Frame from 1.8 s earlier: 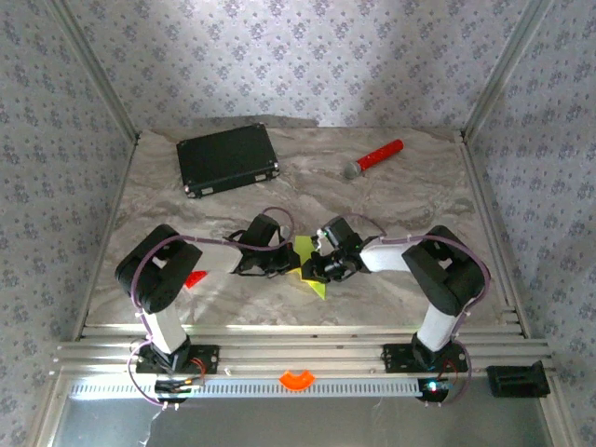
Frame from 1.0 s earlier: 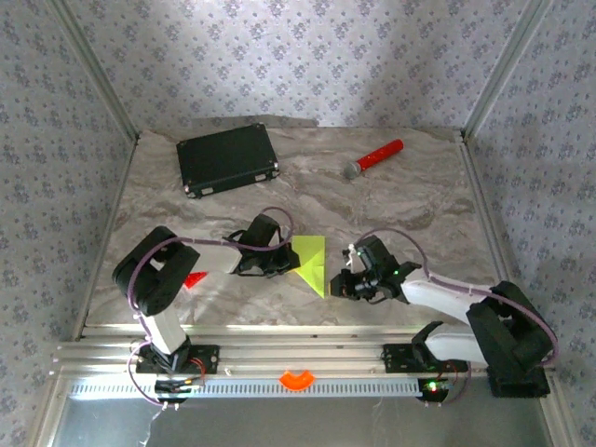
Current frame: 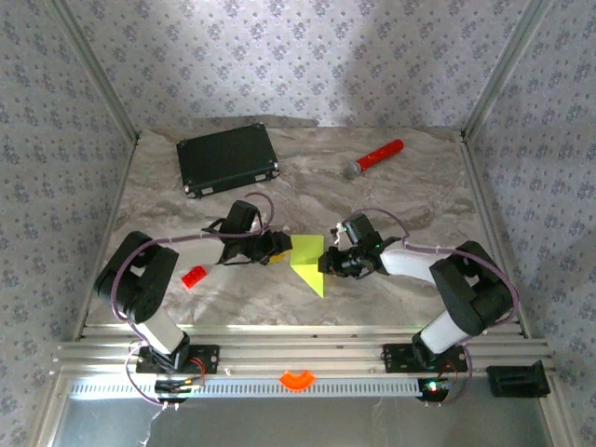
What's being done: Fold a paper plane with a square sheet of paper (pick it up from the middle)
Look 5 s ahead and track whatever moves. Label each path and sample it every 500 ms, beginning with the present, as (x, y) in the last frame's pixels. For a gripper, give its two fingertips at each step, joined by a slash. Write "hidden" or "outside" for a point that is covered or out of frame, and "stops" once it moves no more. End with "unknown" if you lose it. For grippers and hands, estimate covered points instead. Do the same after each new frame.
robot's left gripper: (284, 254)/(292, 248) (284, 255)/(295, 247) (290, 252)/(301, 244) (300, 256)/(308, 249) (304, 251)/(310, 246) (309, 253)/(312, 250) (302, 252)/(302, 252) (297, 250)/(301, 247) (305, 243)/(306, 242) stops
robot's right gripper: (319, 269)/(322, 269) (322, 268)/(322, 268) (326, 268)/(326, 268) (328, 270)/(329, 270) (330, 270)/(331, 270) (331, 270)/(333, 271) (334, 261)/(342, 265) (340, 255)/(353, 256) (325, 275)/(335, 270) (321, 284)/(329, 276) (322, 279)/(327, 275)

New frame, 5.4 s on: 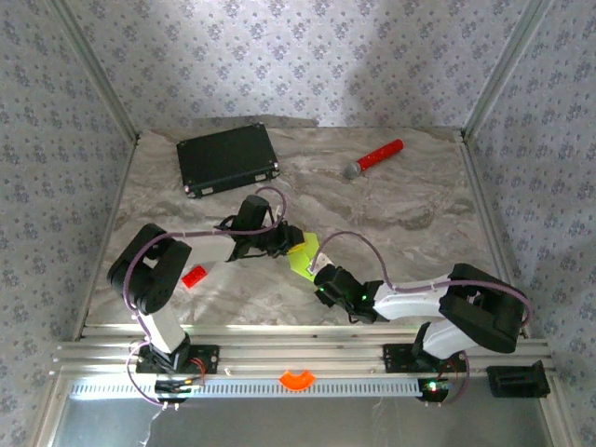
robot's left gripper: (304, 244)/(307, 241) (299, 246)/(308, 238) (300, 246)/(305, 241) (301, 245)/(304, 242) (301, 245)/(304, 242) (299, 247)/(305, 241) (281, 242)/(294, 231) (277, 244)/(286, 238) (294, 246)/(299, 243) stops
robot's right gripper: (323, 278)/(325, 276) (323, 278)/(326, 276) (323, 277)/(326, 275) (323, 277)/(327, 274) (323, 276)/(326, 274) (325, 275)/(325, 274) (323, 273)/(323, 273) (318, 271)/(318, 271) (314, 272)/(317, 271) stops

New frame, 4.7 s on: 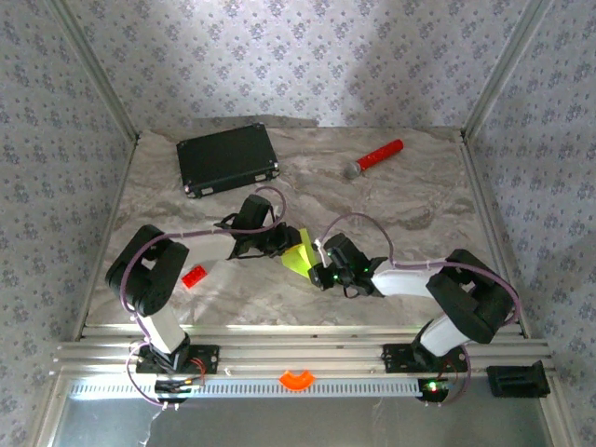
robot's left gripper: (298, 245)/(302, 242) (298, 245)/(302, 242) (299, 245)/(302, 242) (299, 245)/(302, 242) (289, 242)/(302, 233) (278, 246)/(295, 234) (285, 245)/(295, 237) (287, 245)/(288, 245) stops

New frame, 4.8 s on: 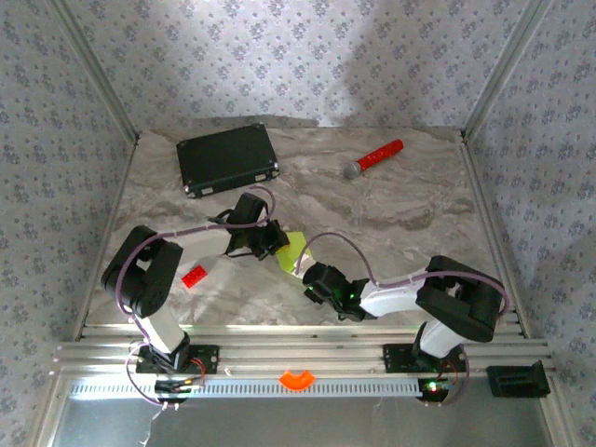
robot's left gripper: (288, 245)/(288, 245) (288, 245)/(288, 245) (288, 245)/(288, 245) (272, 246)/(288, 233) (260, 245)/(275, 233) (282, 244)/(286, 241) (286, 245)/(289, 242) (285, 246)/(288, 243) (285, 245)/(289, 242) (277, 247)/(294, 235) (275, 247)/(290, 235)

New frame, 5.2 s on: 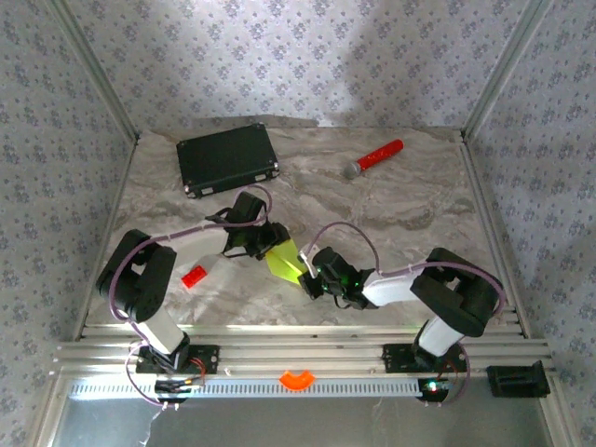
robot's left gripper: (274, 250)/(287, 240) (280, 245)/(280, 245) (280, 245)/(280, 244) (280, 244)/(280, 244) (280, 245)/(280, 244) (280, 245)/(280, 244) (280, 245)/(280, 244) (269, 248)/(283, 237) (263, 245)/(272, 238) (276, 243)/(278, 241) (284, 244)/(285, 244)

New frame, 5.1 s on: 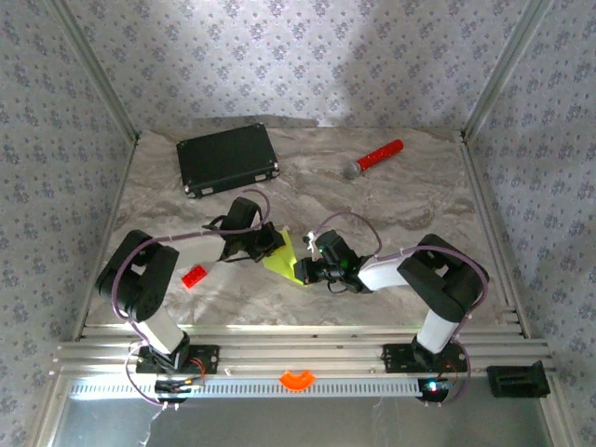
robot's left gripper: (284, 245)/(284, 244) (281, 248)/(282, 248) (283, 250)/(283, 250) (284, 251)/(285, 251) (284, 253)/(284, 252) (284, 253)/(285, 253) (284, 253)/(285, 253) (284, 244)/(286, 243) (276, 251)/(277, 250) (275, 258)/(275, 258) (275, 261)/(275, 260)

